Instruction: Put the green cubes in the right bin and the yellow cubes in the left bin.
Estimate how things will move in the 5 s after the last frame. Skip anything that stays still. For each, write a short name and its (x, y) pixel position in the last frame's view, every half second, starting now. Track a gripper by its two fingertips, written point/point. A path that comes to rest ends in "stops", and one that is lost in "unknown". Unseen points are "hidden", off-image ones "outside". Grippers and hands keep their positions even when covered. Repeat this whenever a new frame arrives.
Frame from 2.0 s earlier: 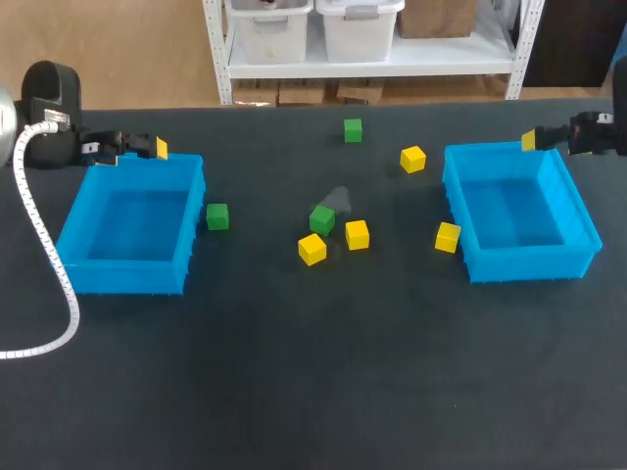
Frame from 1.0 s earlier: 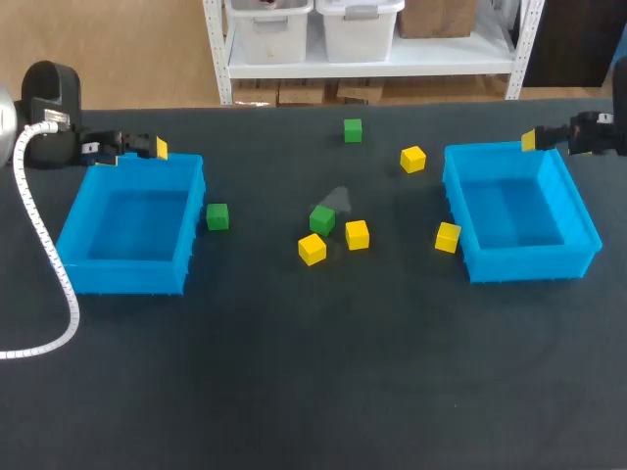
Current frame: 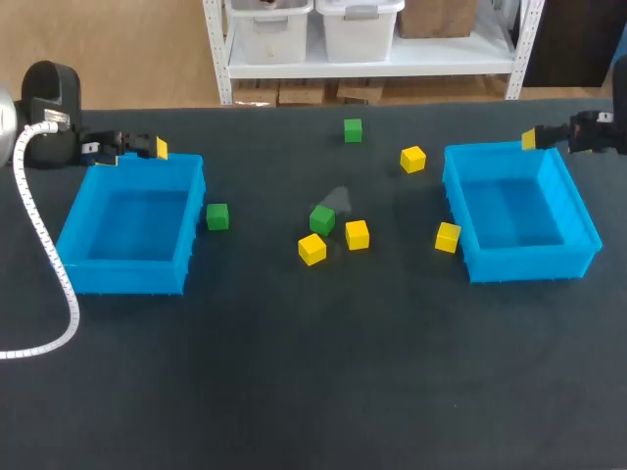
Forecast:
robot's right gripper: (526, 144)/(570, 147) (510, 103)/(555, 95) (461, 75)/(508, 57) (409, 82)/(442, 46) (372, 95)/(401, 62) (360, 116)/(391, 87) (341, 126)/(377, 101) (335, 128)/(374, 106) (338, 129)/(380, 111) (333, 130)/(376, 117) (347, 129)/(363, 124)

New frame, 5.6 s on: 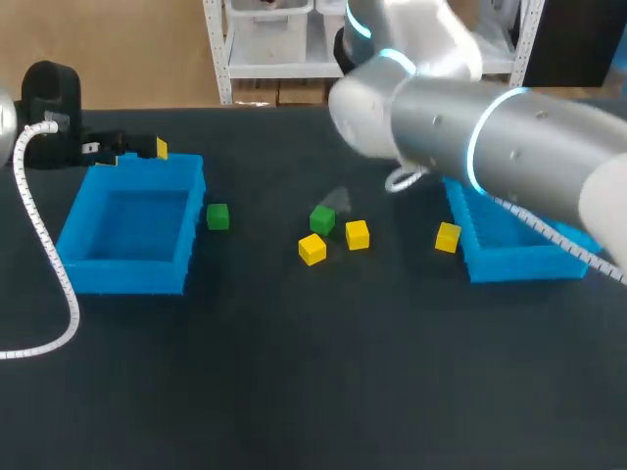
green cube: hidden (429, 92) (480, 128) (530, 170) (531, 201) (530, 227) (530, 227) (530, 227) (530, 227) hidden hidden
robot's right gripper: (355, 122)/(370, 116) (404, 98)/(422, 92) (475, 118)/(495, 113) (522, 182)/(542, 179) (515, 187)/(548, 182) (465, 155)/(518, 134) (394, 145)/(432, 109) (346, 184)/(375, 145) (317, 206)/(348, 169) (319, 221)/(351, 185) (318, 226)/(349, 190)

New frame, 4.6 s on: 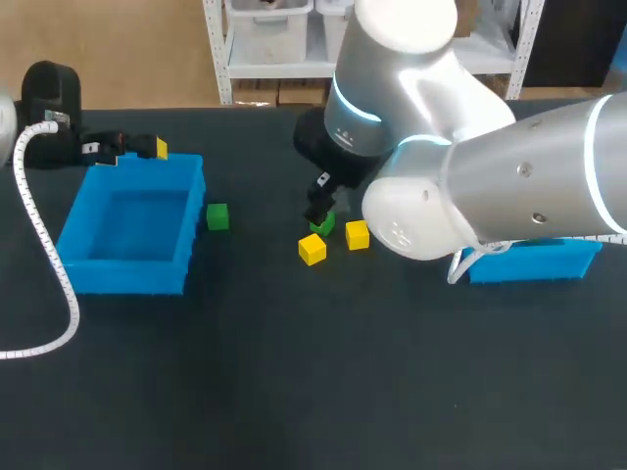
green cube: (322, 220) (323, 221) (329, 210) (335, 195) (377, 162) (468, 135) (508, 170) (507, 199) (504, 211) stops
robot's right gripper: (319, 222)/(350, 186) (317, 227)/(348, 192) (313, 233)/(341, 201) (324, 220)/(335, 207) (358, 157)/(372, 146) (469, 130)/(488, 122) (509, 170)/(529, 163) (476, 166)/(524, 145) (393, 168)/(431, 128) (340, 177)/(355, 128) (292, 191)/(300, 146)

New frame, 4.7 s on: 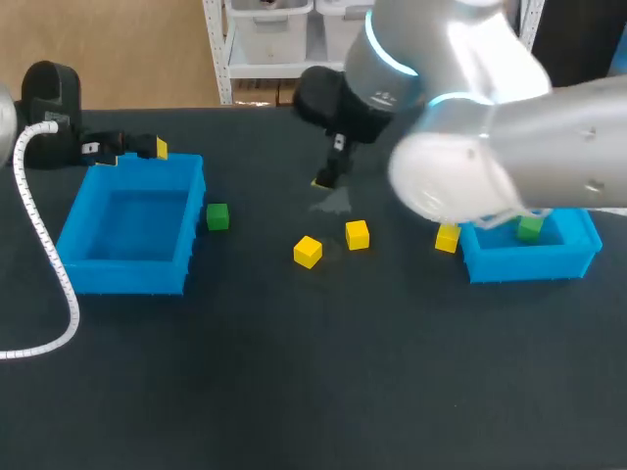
green cube: (218, 216) (218, 216) (218, 216) (218, 216) (218, 216) (218, 216) (224, 202) (254, 167) (325, 138) (409, 158) (494, 177)
robot's right gripper: (319, 184)/(329, 136) (275, 199)/(282, 156) (247, 206)/(255, 166) (234, 214)/(243, 175) (228, 230)/(237, 191) (220, 233)/(230, 194) (221, 221)/(225, 206) (247, 177)/(253, 164) (335, 121)/(346, 110) (481, 106)/(498, 99) (539, 139)/(558, 131)

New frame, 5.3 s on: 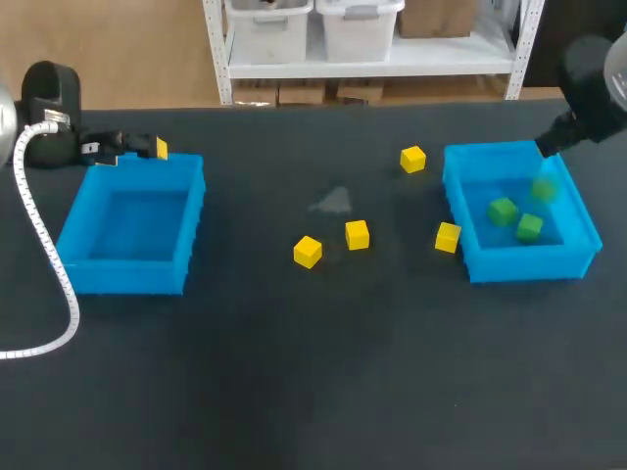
robot's left gripper: (114, 159)/(161, 154) (114, 159)/(161, 154) (114, 159)/(161, 154) (110, 143)/(156, 146) (188, 110)/(228, 128) (278, 157)/(308, 184) (276, 208)/(309, 232) (289, 225)/(323, 248) (290, 232)/(325, 258) (289, 238)/(327, 267) (294, 261)/(311, 273)
robot's right gripper: (545, 151)/(573, 139) (540, 152)/(590, 124) stops

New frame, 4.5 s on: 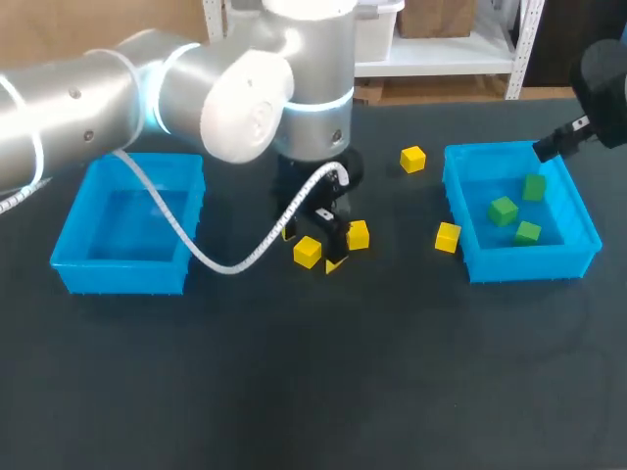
yellow cube: (308, 252) (306, 253) (296, 227) (247, 178) (184, 187) (165, 227) (173, 224) stops
robot's left gripper: (289, 238)/(327, 267) (294, 261)/(311, 273) (294, 243)/(310, 252) (240, 175)/(258, 181) (149, 190)/(170, 192) (130, 201)/(175, 203) (193, 172)/(244, 186) (299, 193)/(335, 224) (342, 199)/(363, 236) (352, 204)/(373, 240) (340, 212)/(359, 249)

